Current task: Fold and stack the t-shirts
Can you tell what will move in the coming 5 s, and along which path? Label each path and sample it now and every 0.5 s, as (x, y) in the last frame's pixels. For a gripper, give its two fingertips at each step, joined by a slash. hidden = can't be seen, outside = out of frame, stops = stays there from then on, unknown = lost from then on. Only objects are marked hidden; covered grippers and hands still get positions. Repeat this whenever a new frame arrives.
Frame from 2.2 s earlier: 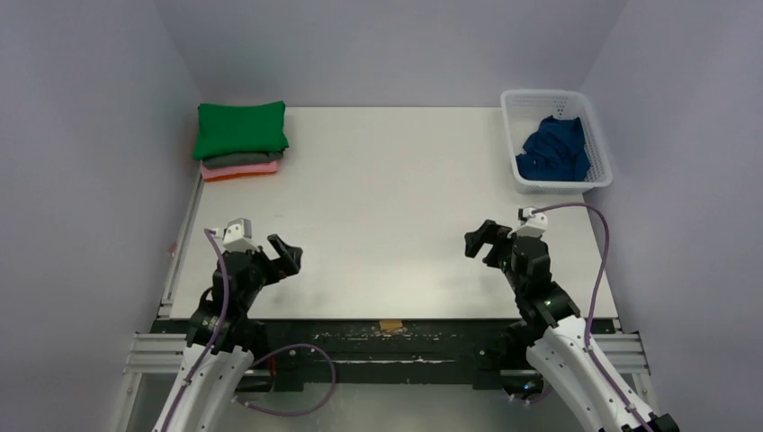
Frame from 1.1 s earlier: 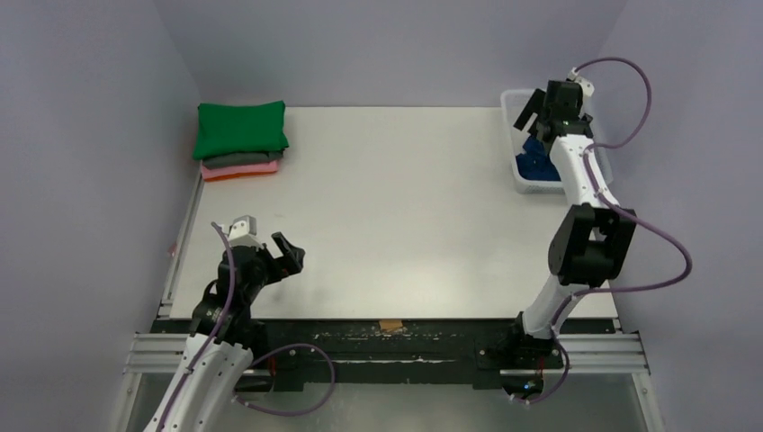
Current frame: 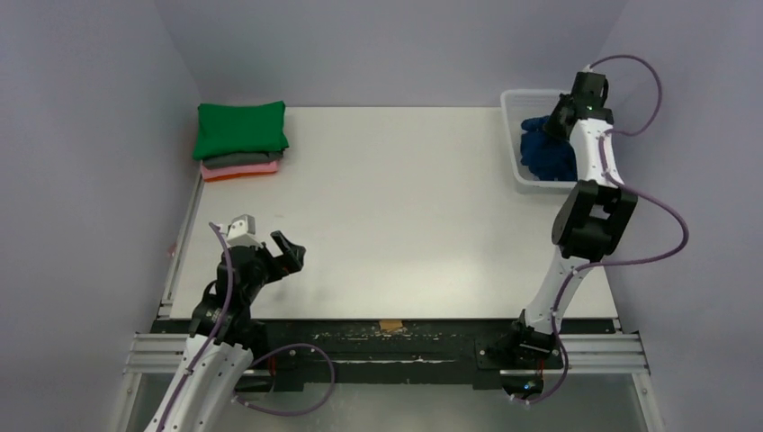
navy blue t-shirt: (551, 148) (478, 127) (408, 191) (408, 241) (408, 241) (408, 241) (408, 241) (402, 227) (394, 219) (388, 221) (385, 223)
robot's left gripper: (273, 259)/(301, 249) (273, 260)/(301, 250) (274, 263)/(302, 252) (294, 270)/(320, 258) (328, 255)/(333, 253) (328, 251)/(328, 251) (327, 253)/(327, 253) (305, 219)/(305, 219) (234, 217)/(234, 217) (229, 190)/(229, 190) (291, 160)/(320, 154)
robot's right gripper: (548, 129)/(549, 129) (477, 74)/(477, 74) (412, 188)/(414, 187) (455, 221)/(488, 228) (432, 241)/(463, 243) (430, 220)/(460, 220) (443, 225)/(443, 225) (467, 187)/(467, 187) (506, 157)/(506, 157) (511, 125)/(511, 125) (458, 151)/(474, 154)

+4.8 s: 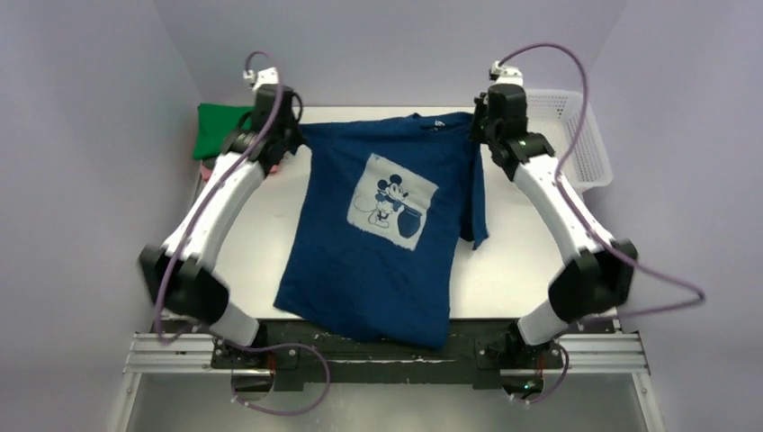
navy blue t-shirt: (384, 223) (386, 223) (389, 221) (391, 217) (378, 210) (376, 209) stops
robot's left gripper: (289, 136)/(291, 135) (296, 165)/(330, 159) (323, 272)/(354, 266) (342, 232)/(371, 223) (348, 182)/(375, 173) (294, 217)/(326, 207) (273, 292)/(302, 275) (286, 277)/(299, 269) (294, 267)/(294, 267) (279, 266)/(279, 266) (275, 267)/(275, 267)
robot's right gripper: (474, 123)/(475, 123) (454, 149)/(479, 154) (418, 231)/(441, 230) (395, 246)/(416, 245) (346, 261)/(364, 256) (405, 252)/(432, 249) (436, 260)/(468, 261) (438, 260)/(470, 262) (442, 264)/(473, 266) (440, 278)/(463, 276) (444, 274)/(450, 273)

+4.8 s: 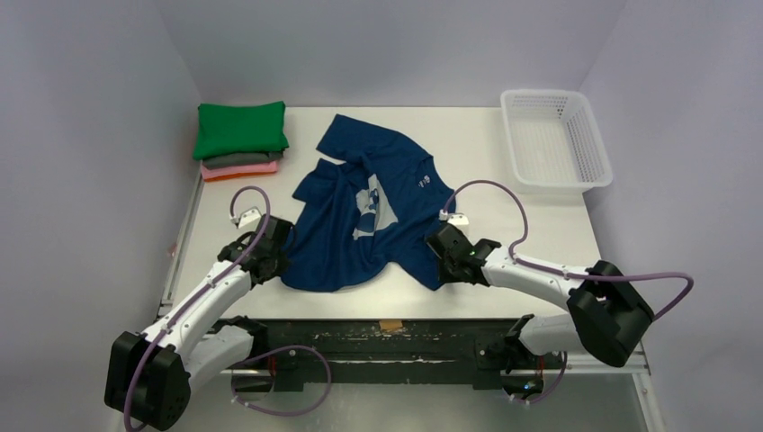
navy blue t-shirt: (371, 210) (371, 210) (371, 210) (363, 216) (350, 226) (344, 243) (377, 254) (384, 242) stops
robot's left gripper: (275, 267)/(275, 267) (274, 267)/(274, 267) (273, 267)/(273, 267) (270, 256)/(270, 256) (228, 194)/(228, 194) (128, 202)/(128, 202) (199, 163)/(199, 163) (277, 154)/(278, 153) (272, 153)/(303, 140) (291, 216)/(323, 207) (306, 247)/(336, 237)
robot's right gripper: (444, 274)/(451, 273) (444, 272)/(451, 271) (446, 269)/(453, 269) (449, 252)/(449, 252) (480, 169)/(480, 169) (579, 116)/(579, 116) (532, 76)/(532, 76) (467, 124)/(467, 124) (435, 131)/(463, 136) (436, 192)/(463, 197) (443, 209)/(471, 218)

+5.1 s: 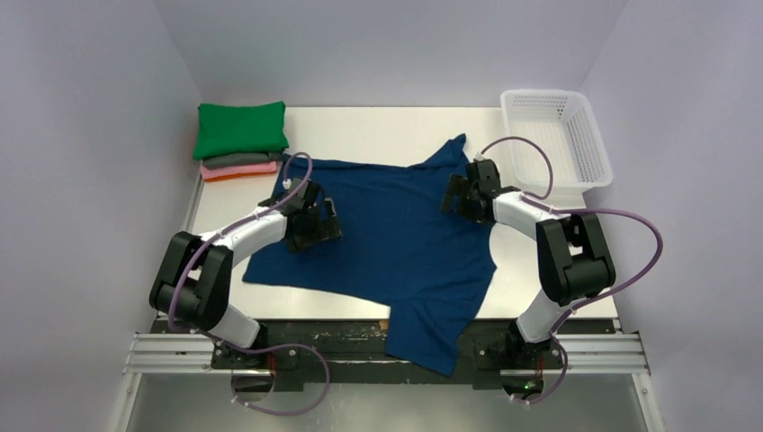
navy blue t-shirt: (385, 240) (392, 251) (392, 251) (392, 250) (392, 248) (392, 247) (392, 246) (392, 245) (392, 244) (392, 242) (398, 221)
robot's left gripper: (309, 249)/(339, 238) (315, 277)/(347, 270) (297, 231)/(329, 219) (300, 239)/(331, 228) (299, 241)/(329, 230) (299, 210)/(330, 197) (307, 187)/(333, 171) (310, 140)/(333, 122) (298, 183)/(328, 168) (319, 214)/(347, 202) (324, 184)/(350, 170)
robot's right gripper: (445, 209)/(473, 218) (460, 213)/(489, 223) (440, 166)/(467, 174) (421, 147)/(445, 156) (396, 121)/(417, 128) (412, 128)/(440, 132) (427, 199)/(455, 203) (427, 195)/(454, 199) (437, 196)/(466, 202) (437, 194)/(465, 201) (438, 161)/(464, 170)

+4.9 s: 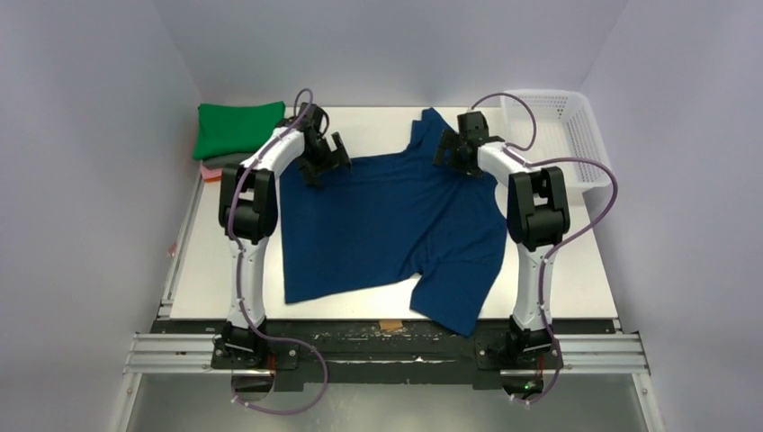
robot's left gripper: (324, 186)/(350, 172) (321, 179)/(347, 166) (282, 285)/(312, 271) (290, 288)/(302, 280) (290, 294)/(300, 288) (301, 289)/(301, 289) (292, 277)/(292, 277) (290, 280)/(290, 280) (289, 279)/(289, 279) (282, 288)/(282, 288) (290, 276)/(290, 276)
robot's right gripper: (438, 164)/(464, 172) (443, 166)/(471, 174) (461, 216)/(492, 225) (463, 216)/(493, 226) (463, 218)/(493, 228) (463, 219)/(494, 229) (439, 250)/(470, 252) (449, 308)/(471, 305) (457, 314)/(457, 314) (465, 336)/(465, 336) (453, 275)/(453, 275)

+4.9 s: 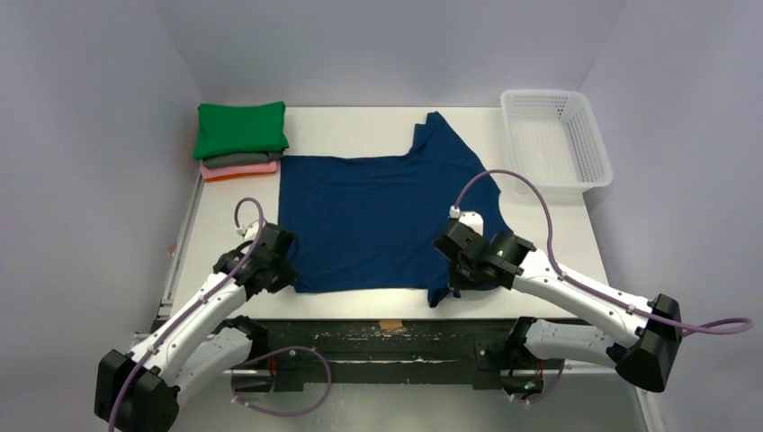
navy blue t-shirt: (397, 217) (395, 209) (395, 202) (396, 196) (396, 195) (401, 206) (409, 227) (411, 247) stops
robot's left gripper: (290, 279)/(290, 279) (287, 254)/(287, 254) (281, 236)/(281, 236) (272, 228)/(289, 216) (291, 222)/(318, 205) (313, 232)/(340, 217) (313, 265)/(342, 252) (310, 291)/(339, 276) (293, 275)/(325, 260) (285, 207)/(310, 194) (286, 201)/(305, 191)
robot's right gripper: (453, 283)/(453, 283) (453, 221)/(453, 221) (454, 186)/(454, 186) (440, 155)/(449, 152) (427, 196)/(456, 195) (425, 221)/(454, 224) (442, 259)/(471, 265) (451, 278)/(482, 284) (454, 260)/(486, 266) (437, 191)/(468, 197) (435, 193)/(464, 199)

